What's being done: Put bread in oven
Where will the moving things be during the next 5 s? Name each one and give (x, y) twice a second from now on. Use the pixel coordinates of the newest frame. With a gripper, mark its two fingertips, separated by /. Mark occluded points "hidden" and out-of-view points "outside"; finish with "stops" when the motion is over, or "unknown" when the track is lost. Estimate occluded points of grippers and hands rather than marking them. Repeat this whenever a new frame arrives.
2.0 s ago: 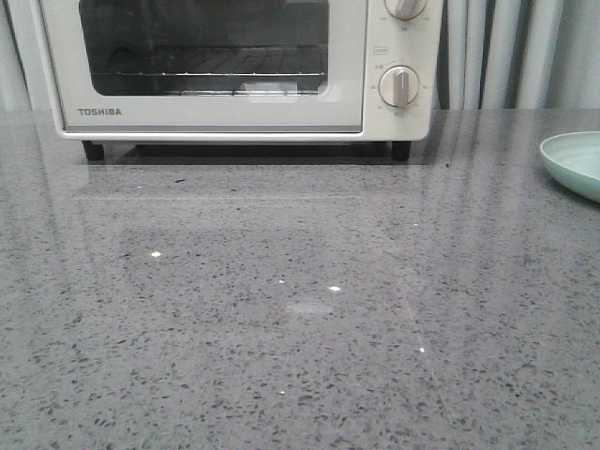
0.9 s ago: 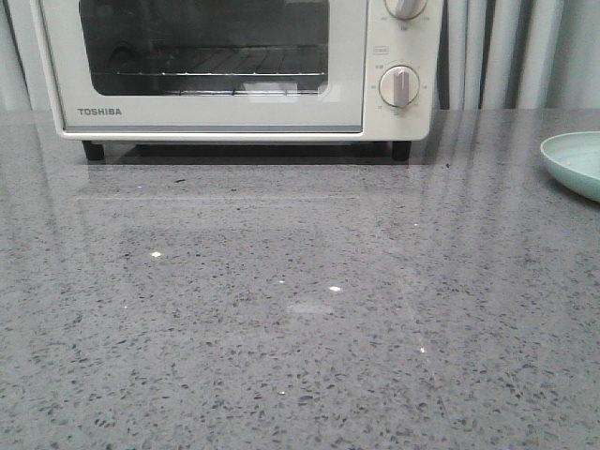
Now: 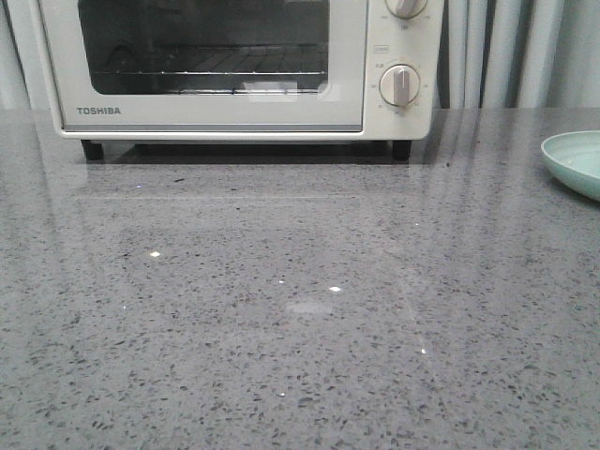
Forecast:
oven door with glass window: (206, 62) (206, 62) (206, 62) (206, 62) (206, 62) (206, 62) (204, 77) (194, 143) (190, 169) stops

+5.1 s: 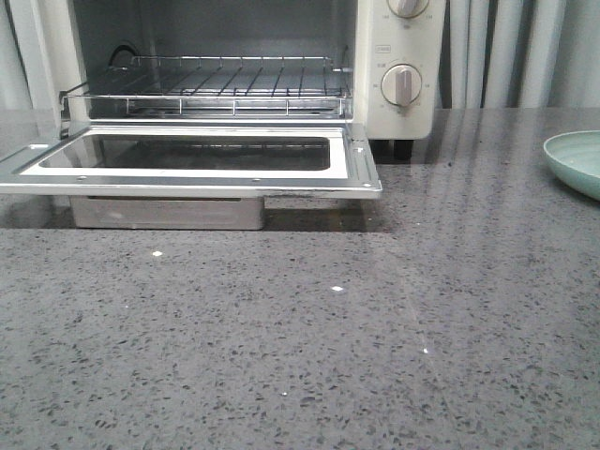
golden croissant bread: hidden hidden hidden hidden hidden (247, 26) (235, 39) (225, 54) (231, 61) stops
black robot gripper: outside outside outside outside outside (229, 5)/(249, 0) (218, 22)/(239, 13) (205, 45)/(228, 29) (192, 56)/(234, 19) (151, 46)/(203, 4) outside

